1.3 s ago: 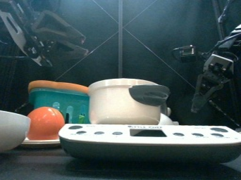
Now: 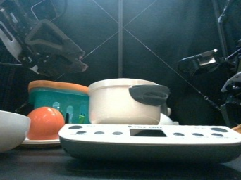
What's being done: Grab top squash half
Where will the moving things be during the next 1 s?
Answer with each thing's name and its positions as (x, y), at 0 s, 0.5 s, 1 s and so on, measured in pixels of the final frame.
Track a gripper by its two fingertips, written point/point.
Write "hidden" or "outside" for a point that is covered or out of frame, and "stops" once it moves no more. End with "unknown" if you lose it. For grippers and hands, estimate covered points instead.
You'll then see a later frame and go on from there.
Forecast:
orange squash half: (238, 132) (233, 130) (209, 108)
left gripper: (84, 56)/(87, 67) (86, 54)/(89, 66) (99, 36)/(101, 51)
right gripper: (236, 135)/(230, 132) (234, 132)/(227, 129) (208, 111)/(202, 108)

